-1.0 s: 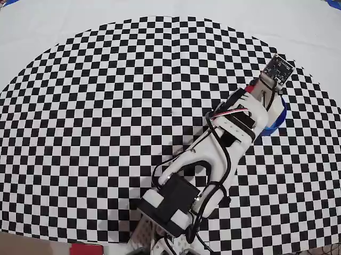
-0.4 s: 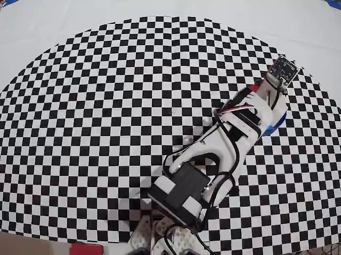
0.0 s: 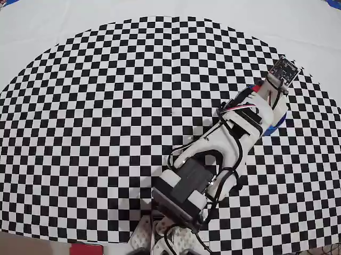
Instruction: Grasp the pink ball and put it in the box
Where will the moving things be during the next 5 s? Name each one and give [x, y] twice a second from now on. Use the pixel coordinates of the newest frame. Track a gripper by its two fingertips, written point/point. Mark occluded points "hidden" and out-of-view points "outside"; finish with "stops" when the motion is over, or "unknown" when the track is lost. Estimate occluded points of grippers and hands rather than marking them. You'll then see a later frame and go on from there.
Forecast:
gripper: [297, 72]/[289, 67] [297, 74]/[289, 69] [297, 76]/[290, 71] [297, 77]/[290, 71] [296, 79]/[289, 73] [296, 79]/[289, 73] [297, 79]/[290, 74] [298, 79]/[291, 74] [298, 79]/[291, 73] [302, 75]/[284, 61] [279, 27]/[273, 19]

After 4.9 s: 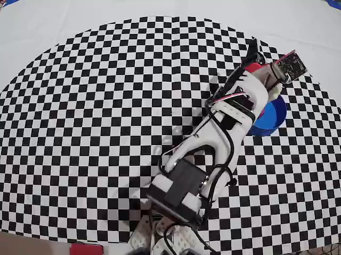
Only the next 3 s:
gripper: [288, 36]/[274, 20] [229, 29]/[229, 29] [183, 66]/[183, 66] [172, 94]/[172, 94] [170, 111]/[170, 111] stops

